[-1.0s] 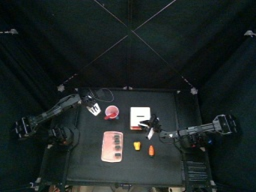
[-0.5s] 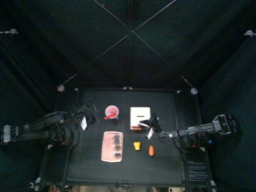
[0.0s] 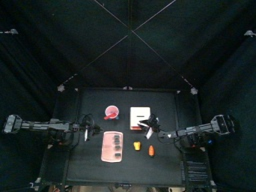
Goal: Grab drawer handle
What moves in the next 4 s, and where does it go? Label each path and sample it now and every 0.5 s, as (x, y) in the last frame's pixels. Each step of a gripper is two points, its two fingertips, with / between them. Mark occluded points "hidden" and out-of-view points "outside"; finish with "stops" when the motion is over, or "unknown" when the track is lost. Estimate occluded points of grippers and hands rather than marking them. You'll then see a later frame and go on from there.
robot's left gripper: (103, 128)/(103, 134) (110, 130)/(109, 136) (119, 118)/(120, 123) (132, 109)/(135, 113) (138, 110)/(141, 113) stops
robot's right gripper: (138, 126)/(141, 121) (140, 127)/(144, 123) (142, 130)/(147, 128) (141, 133)/(146, 130) (139, 135)/(146, 131) (136, 132)/(144, 129) (136, 131)/(143, 128) stops

